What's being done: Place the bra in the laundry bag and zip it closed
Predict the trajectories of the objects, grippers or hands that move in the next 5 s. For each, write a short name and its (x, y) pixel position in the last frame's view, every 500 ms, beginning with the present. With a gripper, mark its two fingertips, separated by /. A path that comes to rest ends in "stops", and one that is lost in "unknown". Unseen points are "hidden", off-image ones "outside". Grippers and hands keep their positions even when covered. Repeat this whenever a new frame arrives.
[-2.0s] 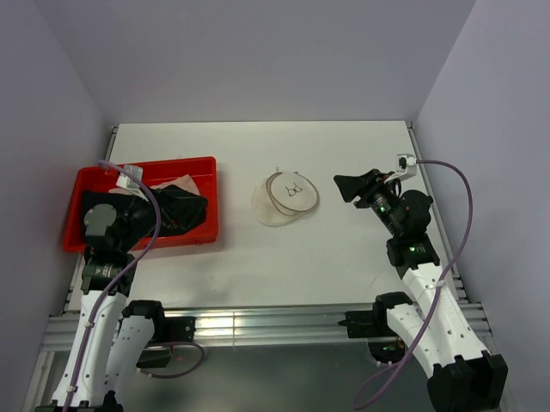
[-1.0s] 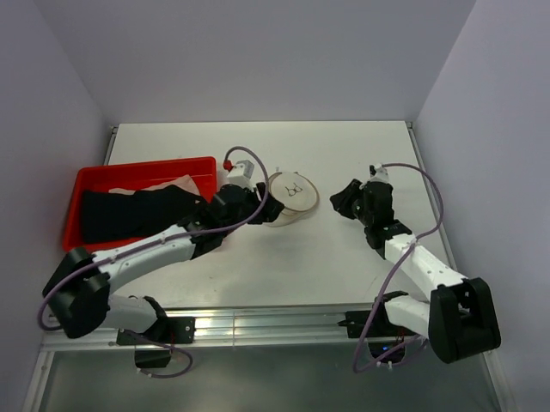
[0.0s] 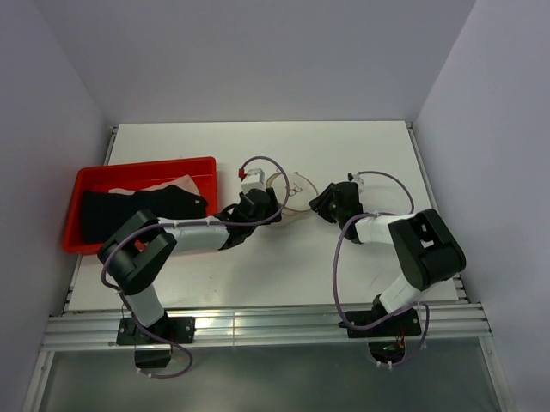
black bra: (142, 214) (142, 214) (142, 214) (142, 214) (142, 214) (142, 214) (142, 214) (142, 214) (143, 213) (155, 203) (178, 187)
robot's left gripper: (266, 209)/(280, 207) (265, 205)/(276, 204) (269, 204)/(269, 204) (279, 216)/(279, 216) (282, 217)/(282, 217) (270, 206)/(284, 208) (211, 174)/(225, 168) (133, 200)/(142, 187) (142, 209)/(154, 196) (151, 202)/(151, 202) (160, 180)/(160, 180)
robot's right gripper: (311, 202)/(318, 207) (313, 203)/(313, 204) (317, 198)/(317, 198) (316, 171)/(316, 172) (311, 124)/(310, 139) (305, 142)/(314, 154) (314, 193)/(318, 194) (314, 198)/(316, 198) (309, 199)/(311, 199) stops

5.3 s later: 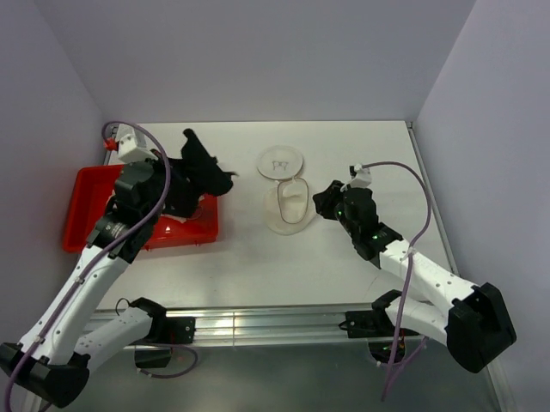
black bra: (190, 178) (272, 241) (294, 270) (294, 273) (292, 272) (292, 269) (292, 264) (290, 257) (279, 229) (275, 212) (272, 210)
robot's left gripper: (184, 161)/(184, 161) (271, 224)/(271, 224) (271, 242)/(293, 253) (243, 211)/(261, 214) (233, 235)/(249, 236) (233, 234)/(249, 235) (232, 235)/(250, 236) (237, 236)/(258, 240) (244, 235)/(266, 243) (263, 235)/(274, 243) (269, 237)/(269, 237)
robot's right gripper: (314, 196)/(320, 197) (335, 190)/(342, 192) (332, 192)/(342, 194) (296, 233)/(303, 232) (282, 243)/(293, 240) (278, 243)/(292, 241) (284, 242)/(284, 242) (288, 216)/(289, 216) (290, 197)/(290, 197) (292, 183)/(292, 183) (294, 181)/(294, 181)

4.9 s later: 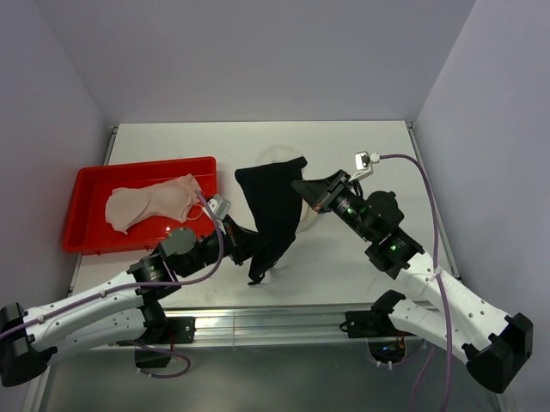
black bra: (272, 210) (264, 244) (262, 261) (267, 256) (269, 257) (276, 243) (296, 210) (316, 176) (323, 170) (318, 168) (310, 173)
robot's left gripper: (269, 237)/(269, 237) (268, 238)/(268, 238) (265, 242)/(265, 242) (266, 243)/(266, 243) (267, 241)/(267, 241) (263, 233)/(264, 234) (229, 193)/(242, 196) (251, 202)/(264, 202) (268, 192)/(283, 191) (280, 192)/(280, 192) (277, 193)/(277, 193)
robot's right gripper: (293, 181)/(293, 181) (299, 176)/(311, 176) (282, 223)/(286, 195) (283, 256)/(274, 225) (272, 270)/(264, 240) (267, 252)/(266, 247) (285, 203)/(286, 201) (320, 167)/(322, 167) (321, 163)/(323, 163) (316, 160)/(318, 160) (308, 161)/(310, 161)

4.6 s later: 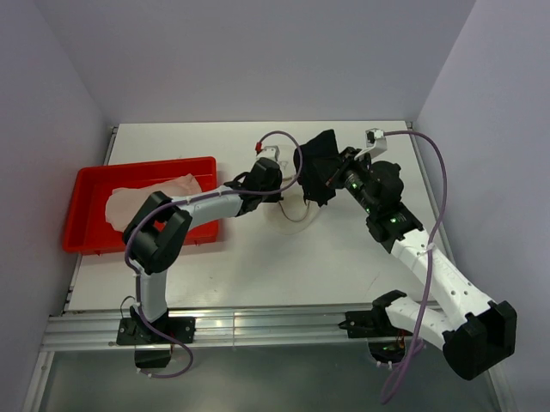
white mesh laundry bag: (286, 192) (286, 192) (285, 195) (283, 198) (285, 199) (291, 194) (291, 200) (290, 201) (290, 201) (297, 202) (297, 199)
black bra: (317, 167) (309, 175) (303, 191) (299, 207) (299, 209) (300, 206) (299, 205) (295, 209) (296, 209) (298, 203) (297, 199)
robot's left gripper: (279, 192)/(279, 192) (277, 190)/(277, 190) (281, 184)/(281, 184) (287, 179)/(287, 179) (289, 189)/(289, 189) (289, 199)/(289, 199) (285, 196)/(285, 196) (282, 194)/(282, 194) (281, 193)/(281, 193) (280, 176)/(280, 176) (276, 166)/(276, 166)
robot's right gripper: (315, 159)/(317, 160) (307, 166)/(309, 166) (297, 183)/(299, 184) (285, 202)/(287, 202) (287, 203)/(289, 204) (299, 185)/(301, 186) (297, 186)/(307, 197) (307, 187)/(319, 192) (307, 207)/(317, 210) (314, 204)/(314, 204) (318, 207)/(318, 207)

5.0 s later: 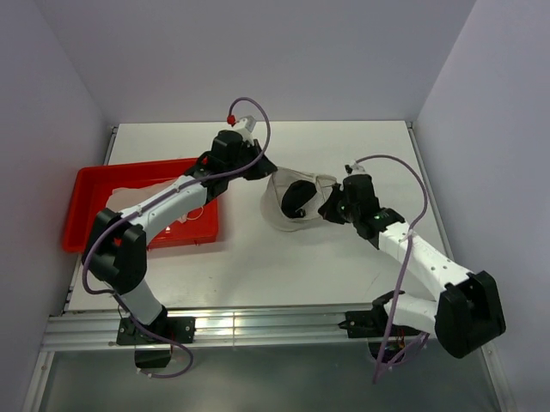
white mesh laundry bag: (297, 199) (295, 192) (292, 200) (290, 210) (290, 210) (291, 210) (291, 210) (288, 211) (282, 202) (281, 197) (282, 196)
black bra: (297, 198) (293, 193) (288, 203) (284, 215) (284, 214) (285, 213) (285, 212) (284, 208) (280, 197) (276, 191) (272, 189)
robot's left gripper: (276, 168)/(276, 168) (278, 165)/(278, 165) (267, 183)/(282, 182) (240, 220)/(254, 217) (260, 229)/(261, 229) (266, 224)/(266, 224) (267, 217)/(267, 217) (268, 211)/(268, 211) (260, 184)/(260, 184) (218, 179)/(241, 173) (158, 178)/(174, 162)
robot's right gripper: (319, 210)/(319, 210) (304, 213)/(304, 213) (298, 222)/(298, 222) (298, 216)/(298, 216) (300, 215)/(300, 215) (302, 217)/(303, 217) (307, 205)/(307, 205) (282, 214)/(282, 214) (290, 182)/(294, 183) (296, 193)/(300, 193) (299, 193)/(302, 193)

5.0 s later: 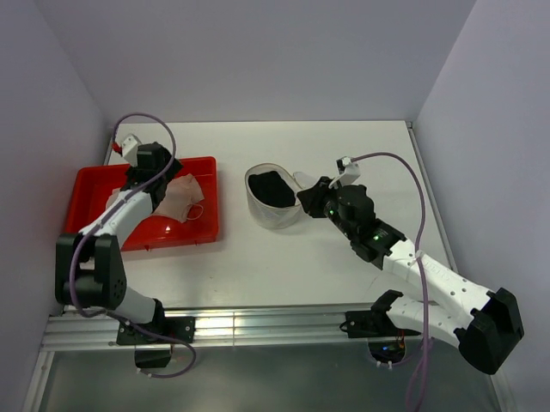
pale pink bra: (153, 203) (153, 203) (151, 205) (210, 185) (266, 257) (288, 268) (293, 269) (293, 269) (291, 267) (260, 248) (271, 239)
robot's left gripper: (158, 178)/(174, 162) (162, 198)/(175, 185) (167, 194)/(167, 194) (195, 175)/(195, 175) (260, 241)/(271, 241) (263, 232)/(284, 230) (214, 218)/(229, 214) (188, 220)/(203, 215) (187, 226)/(202, 221) (195, 225)/(218, 221) (226, 222)/(246, 231)
robot's right gripper: (299, 193)/(302, 193) (299, 194)/(302, 194) (299, 193)/(303, 194) (307, 189)/(311, 190) (307, 195)/(313, 195) (304, 213)/(309, 212) (264, 267)/(278, 255) (251, 276)/(265, 257) (263, 257)/(263, 257) (265, 220)/(265, 220) (269, 215)/(269, 215)

